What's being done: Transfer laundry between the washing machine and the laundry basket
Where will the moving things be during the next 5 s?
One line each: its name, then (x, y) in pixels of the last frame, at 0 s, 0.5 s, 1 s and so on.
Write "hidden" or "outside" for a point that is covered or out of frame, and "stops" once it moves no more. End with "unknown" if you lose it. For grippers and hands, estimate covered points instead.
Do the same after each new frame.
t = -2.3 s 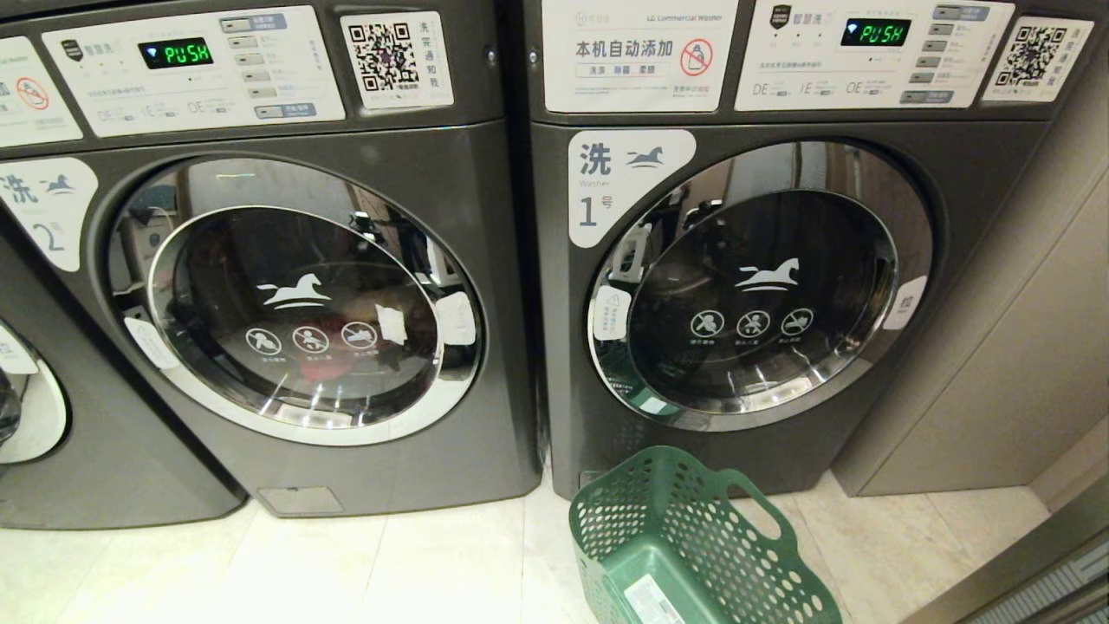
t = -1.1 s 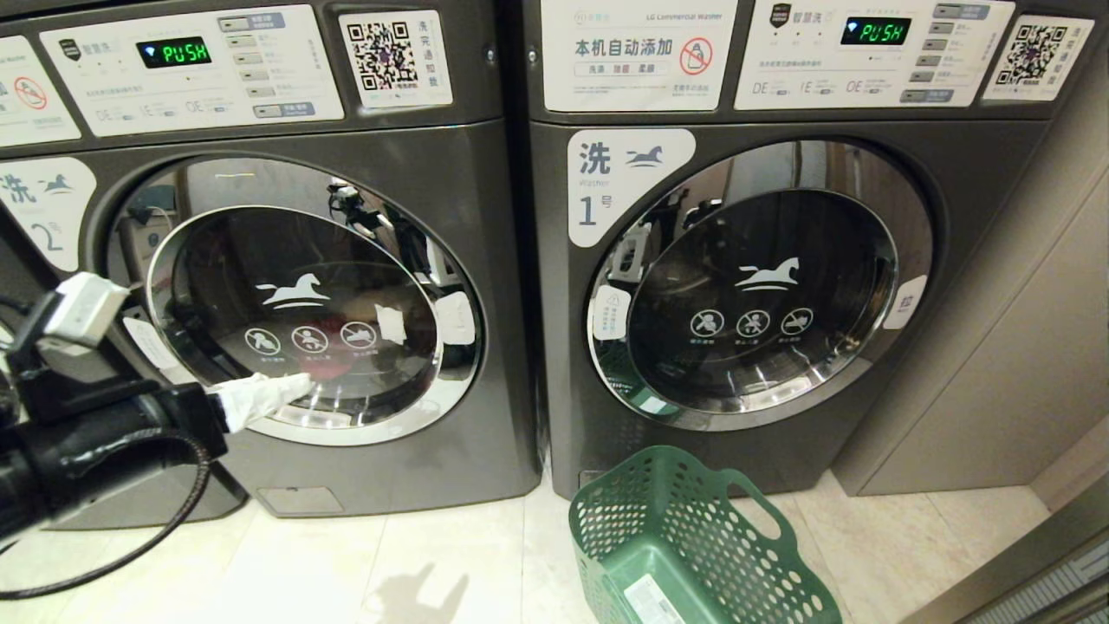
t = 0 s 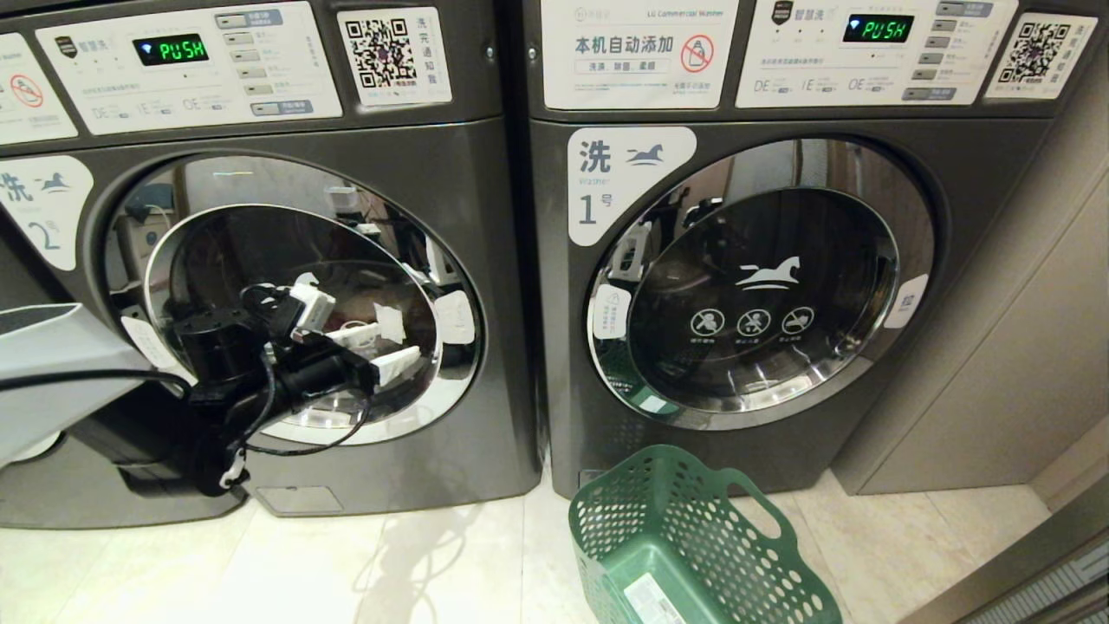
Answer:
robot's left gripper: (388, 340) (418, 337) (433, 335) (439, 331) (443, 328) (448, 327) (451, 324) (456, 324) (452, 331) stops

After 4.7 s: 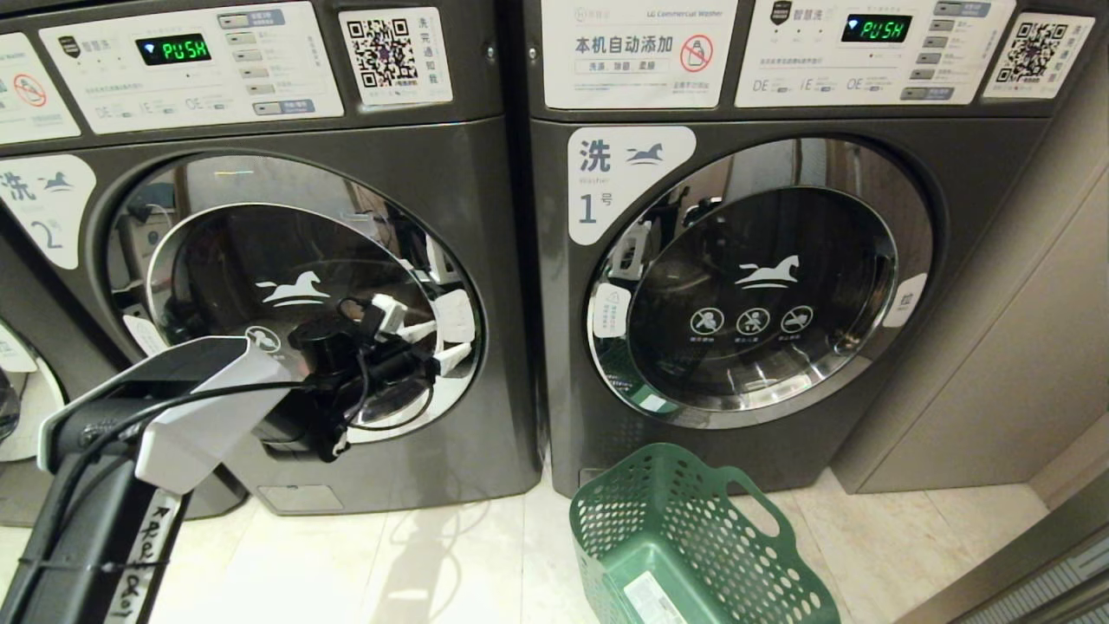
robot's left gripper: (448, 334) (452, 330) (463, 331) (466, 331) (467, 331) (467, 327) (468, 330) (469, 329) (471, 328) (469, 321) (468, 333)

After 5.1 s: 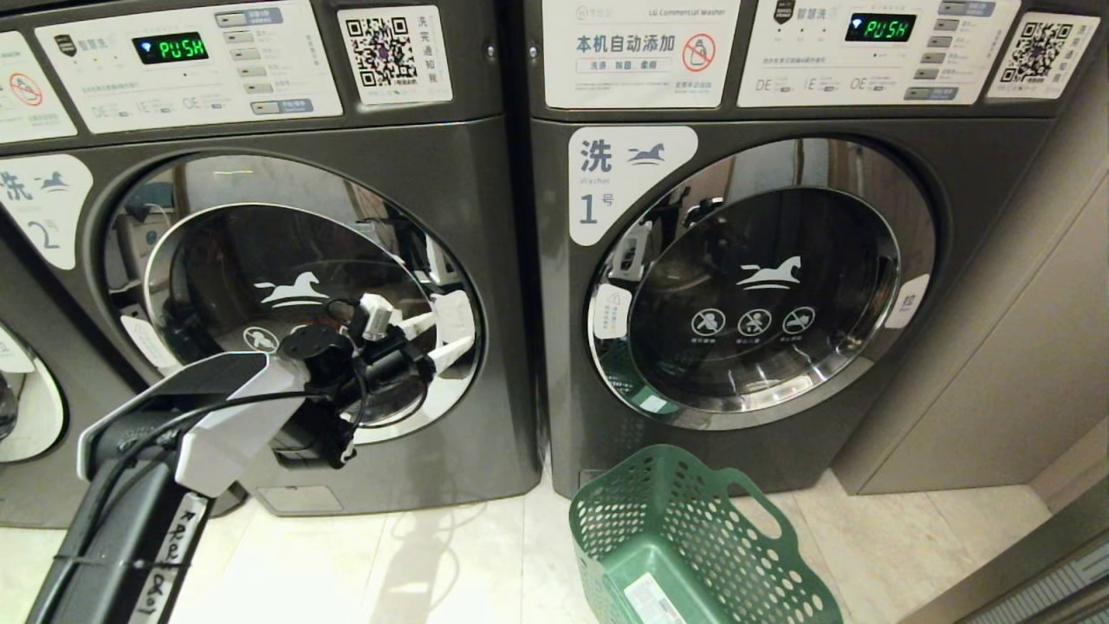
robot's left gripper: (469, 336) (474, 342) (487, 343) (491, 347) (490, 345) (488, 349) (488, 357) (487, 359) (459, 356) (436, 351) (425, 363)

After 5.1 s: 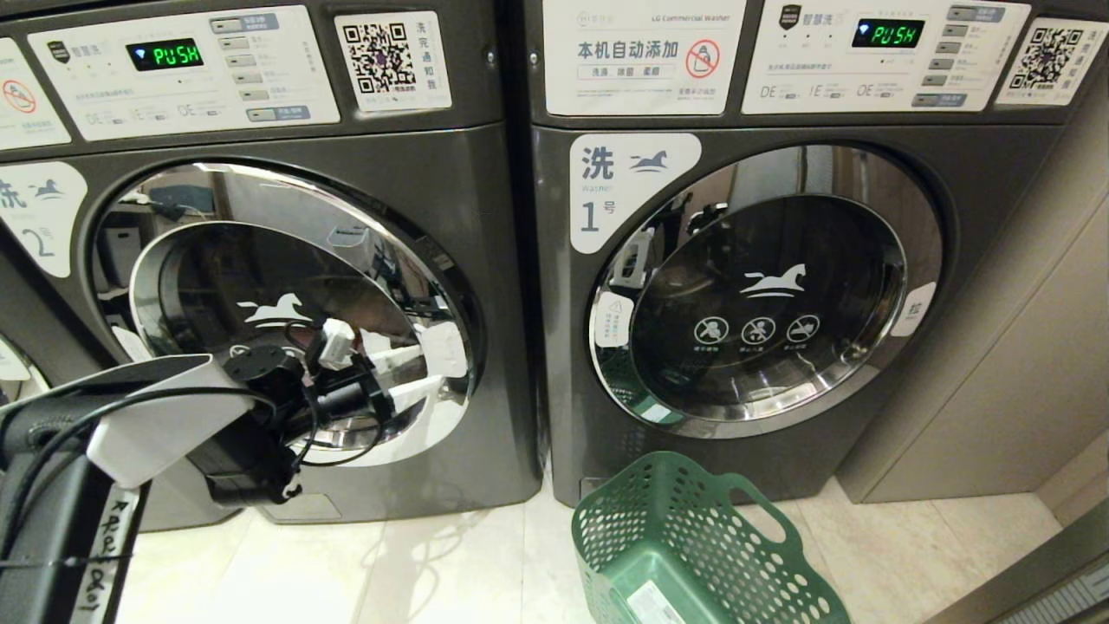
round glass washer door: (282, 315) (274, 324) (258, 341) (210, 388) (138, 451) (80, 471) (67, 470) (53, 469) (39, 467) (24, 463) (8, 460)
robot's left gripper: (422, 364) (381, 377) (149, 349) outside stops

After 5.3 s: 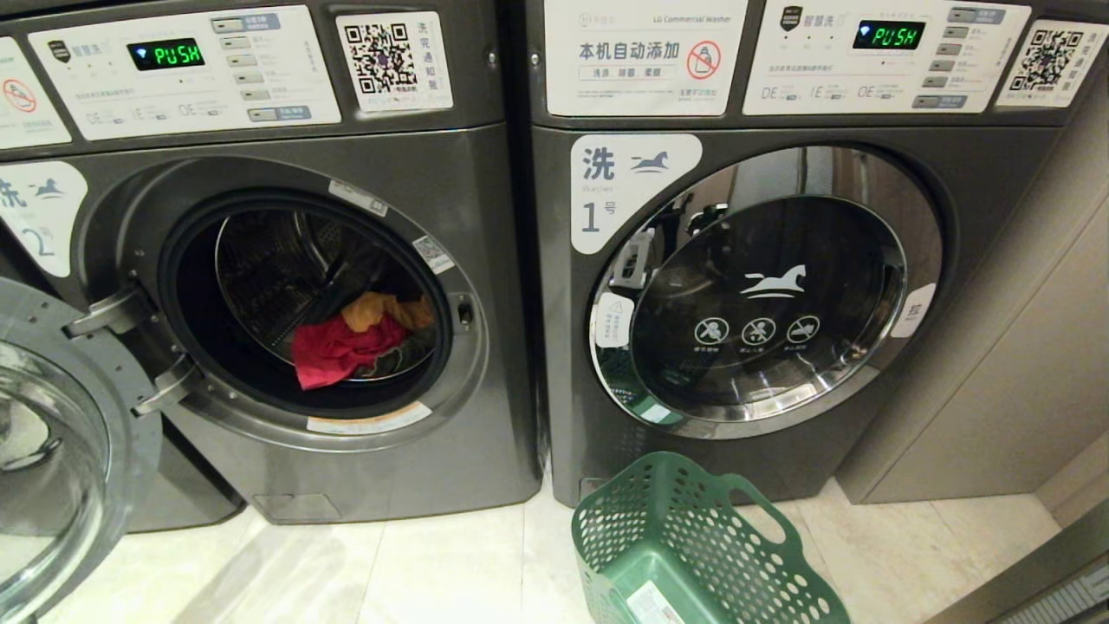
round glass washer door: (0, 458) (0, 450) (0, 443) (0, 436) (0, 434) (0, 434) (6, 441) (35, 442) (71, 443) (92, 442) (92, 442)

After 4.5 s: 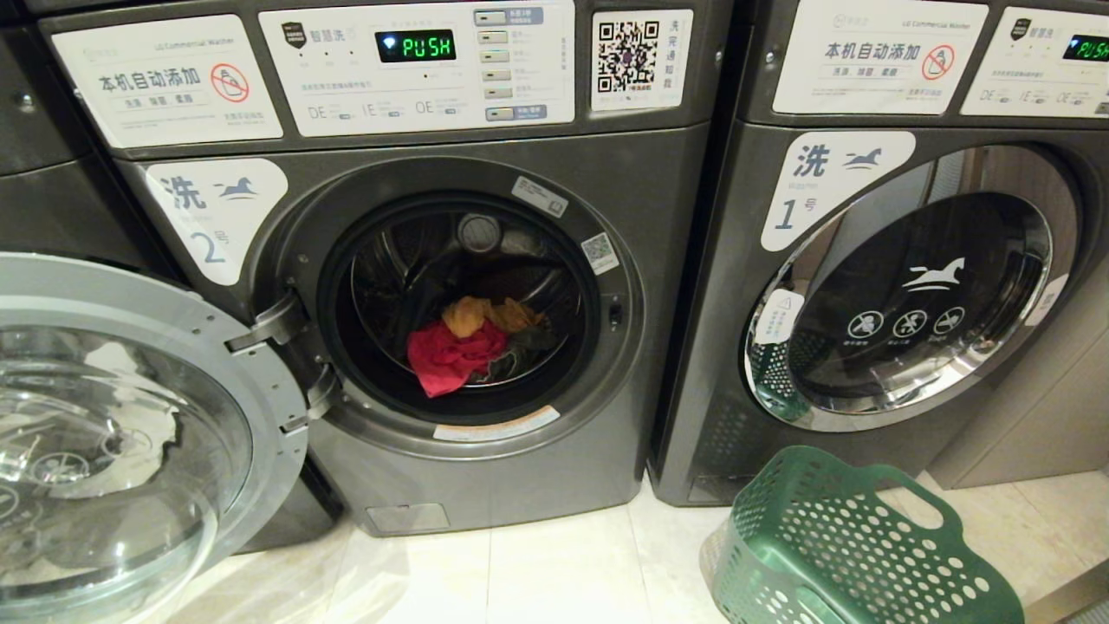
round glass washer door: (92, 442) (92, 442) (92, 442) (92, 442) (91, 444) (82, 457) (73, 470) (100, 450) (137, 420) stops

